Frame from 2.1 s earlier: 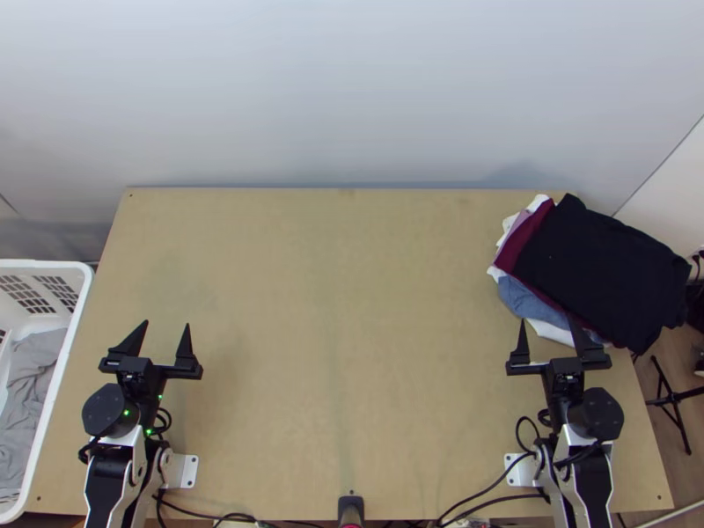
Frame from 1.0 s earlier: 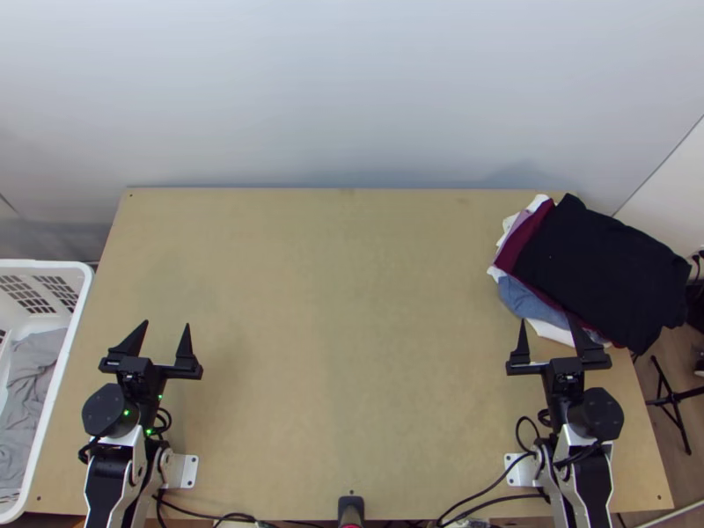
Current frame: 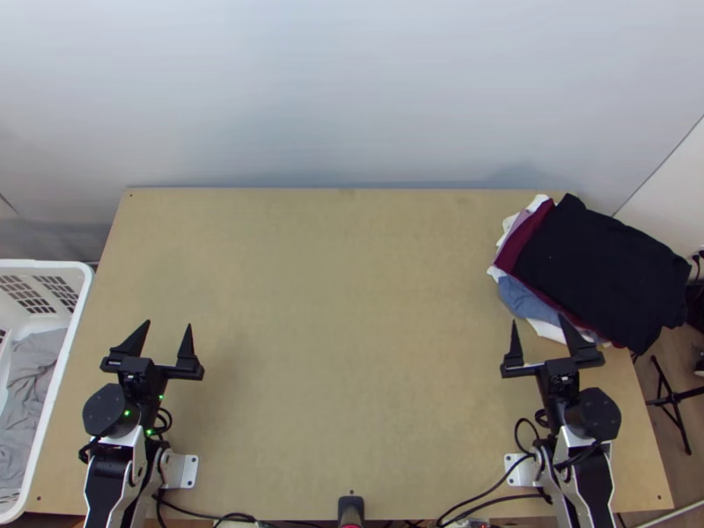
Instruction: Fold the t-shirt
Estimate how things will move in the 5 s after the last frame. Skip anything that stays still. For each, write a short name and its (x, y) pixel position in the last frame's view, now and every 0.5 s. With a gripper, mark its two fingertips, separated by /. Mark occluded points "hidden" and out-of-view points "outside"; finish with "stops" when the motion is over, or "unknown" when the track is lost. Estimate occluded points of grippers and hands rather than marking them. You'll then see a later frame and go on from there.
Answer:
light gray t-shirt: (24, 409) (24, 409) (24, 409) (24, 409) (24, 409) (24, 409) (24, 409) (24, 409) (24, 409) (22, 401) (18, 379)
robot's left gripper: (157, 324)/(198, 329) (158, 325)/(199, 329) (150, 317)/(193, 324) (72, 311)/(120, 310) outside/(31, 334) outside/(25, 362) (12, 389)/(46, 378) (43, 386)/(73, 377) (57, 379)/(66, 376) (40, 367)/(40, 367) outside
robot's right gripper: (511, 320)/(559, 313) (493, 326)/(538, 312) (501, 323)/(546, 311) (517, 290)/(565, 279) (525, 260)/(577, 255) (531, 264)/(583, 261) (532, 257)/(583, 254) (526, 239)/(577, 233) (519, 235)/(569, 227) (516, 236)/(566, 227) (524, 256)/(574, 248)

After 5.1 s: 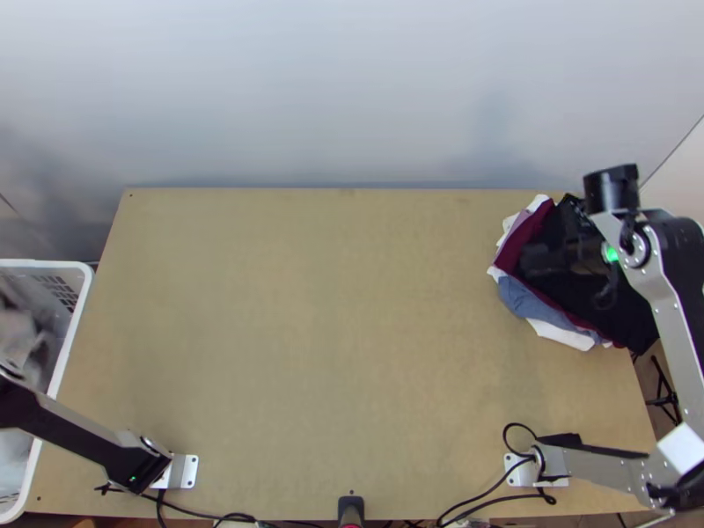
light gray t-shirt: (18, 376) (118, 299) (242, 318) (276, 327) stops
robot's left gripper: outside (161, 199)/(161, 199) (348, 280)/(352, 283) (323, 260)/(364, 283) (161, 271)/(196, 282) (128, 289)/(162, 295) (137, 294)/(170, 297) (153, 286)/(182, 285) (171, 284)/(187, 282) (173, 286)/(180, 285) (159, 284)/(160, 284)
robot's right gripper: (527, 260)/(578, 253) (555, 310)/(608, 310) (563, 350)/(615, 357) (559, 358)/(609, 367) (553, 356)/(603, 365) (554, 351)/(603, 359) (554, 351)/(603, 359) (553, 351)/(603, 359) (553, 351)/(603, 359) (550, 356)/(599, 363) (519, 363)/(564, 362)

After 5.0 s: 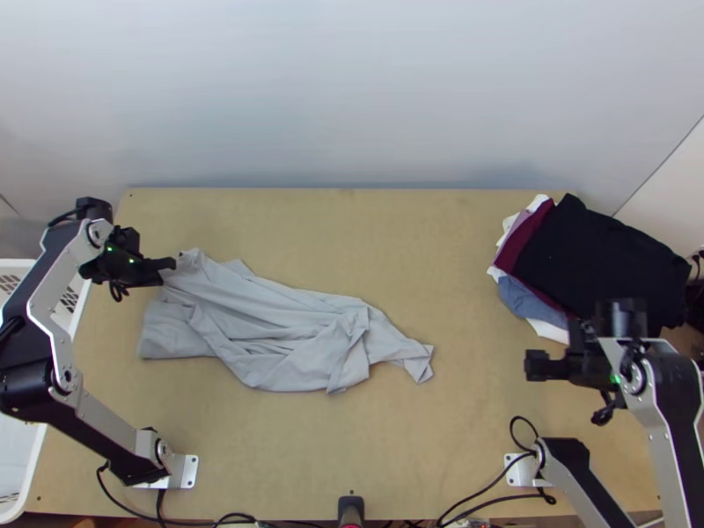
light gray t-shirt: (278, 328) (269, 326) (250, 321) (226, 316) (269, 336) (292, 350) (315, 364) (332, 374) stops
robot's left gripper: (161, 284)/(161, 284) (141, 280)/(141, 280) (76, 254)/(76, 254) (159, 213)/(160, 213) (349, 332)/(350, 332) (457, 394)/(472, 415) (415, 366)/(443, 410) (280, 289)/(316, 312) (191, 290)/(232, 299) (162, 305)/(205, 308) (160, 311)/(203, 314)
robot's right gripper: (522, 362)/(567, 362) (475, 356)/(513, 341) (461, 337)/(498, 322) (490, 336)/(531, 329) (519, 364)/(563, 365) (555, 366)/(600, 379) (549, 369)/(594, 381) (499, 380)/(540, 373) (421, 357)/(446, 338) (370, 373)/(390, 350) (360, 378)/(378, 356)

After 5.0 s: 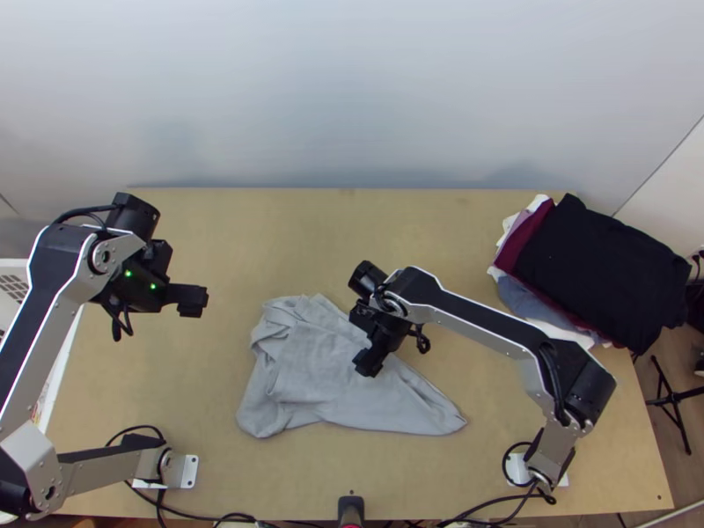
light gray t-shirt: (332, 374) (333, 371) (366, 340) (416, 307) (419, 307) (412, 305) (404, 302) (396, 300) (382, 299) (369, 297) (359, 296)
robot's left gripper: (160, 311)/(203, 314) (165, 318)/(207, 323) (206, 336)/(243, 352) (278, 338)/(307, 368) (316, 340)/(341, 372) (324, 344)/(339, 363) (320, 330)/(320, 330) (211, 256)/(211, 256) (139, 221)/(139, 221) (227, 215)/(228, 216) (229, 210)/(261, 225)
robot's right gripper: (360, 378)/(378, 356) (363, 362)/(364, 360) (422, 270)/(422, 270) (535, 241)/(535, 241) (549, 248)/(549, 248) (548, 250)/(548, 250) (549, 249)/(549, 249) (523, 253)/(523, 253) (518, 242)/(519, 242) (515, 272)/(516, 272) (516, 277)/(516, 277)

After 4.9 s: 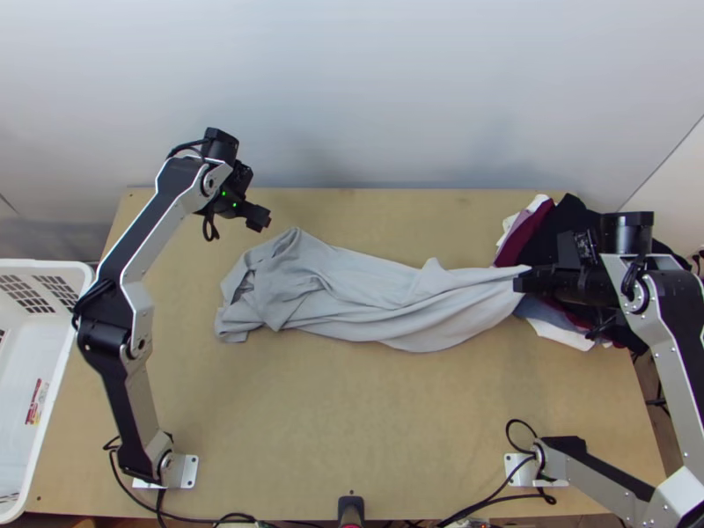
light gray t-shirt: (359, 296) (359, 297) (359, 297) (360, 298) (362, 299) (362, 300) (355, 295) (346, 272) (343, 296) (330, 350) (332, 305)
robot's left gripper: (230, 208)/(261, 222) (236, 274)/(261, 297) (249, 300)/(270, 325) (262, 297)/(281, 320) (271, 298)/(281, 309) (275, 298)/(275, 298) (218, 246)/(218, 246) (130, 190)/(130, 190) (24, 221)/(24, 221) (22, 257)/(22, 257) (139, 178)/(139, 178)
robot's right gripper: (517, 276)/(517, 276) (515, 280)/(515, 280) (514, 281)/(514, 281) (518, 287)/(518, 287) (523, 293)/(523, 293) (524, 295)/(524, 295) (519, 285)/(519, 285) (546, 240)/(546, 240) (620, 244)/(620, 244) (629, 265)/(629, 265) (517, 202)/(517, 202)

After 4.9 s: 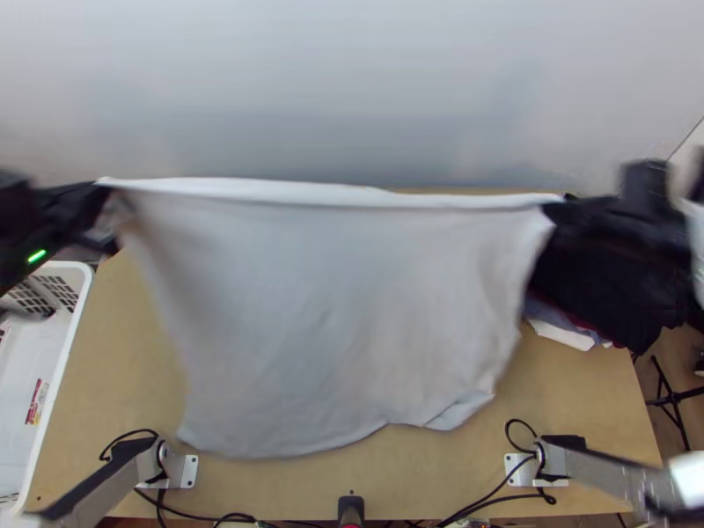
light gray t-shirt: (331, 306) (336, 300) (332, 314) (331, 323) stops
robot's left gripper: (113, 181)/(113, 181) (204, 194)/(204, 194) (220, 217)/(220, 217) (208, 241)/(208, 241) (211, 258)/(215, 261) (185, 246)/(215, 266) (199, 285)/(216, 320) (222, 330)/(226, 370) (231, 353)/(230, 394) (232, 371)/(226, 412) (221, 375)/(213, 413)
robot's right gripper: (535, 204)/(536, 204) (475, 200)/(475, 200) (451, 221)/(451, 221) (452, 262)/(452, 262) (448, 300)/(450, 299) (442, 305)/(473, 293) (450, 362)/(480, 336) (450, 413)/(468, 376) (438, 404)/(455, 366) (433, 402)/(448, 369) (433, 399)/(445, 373)

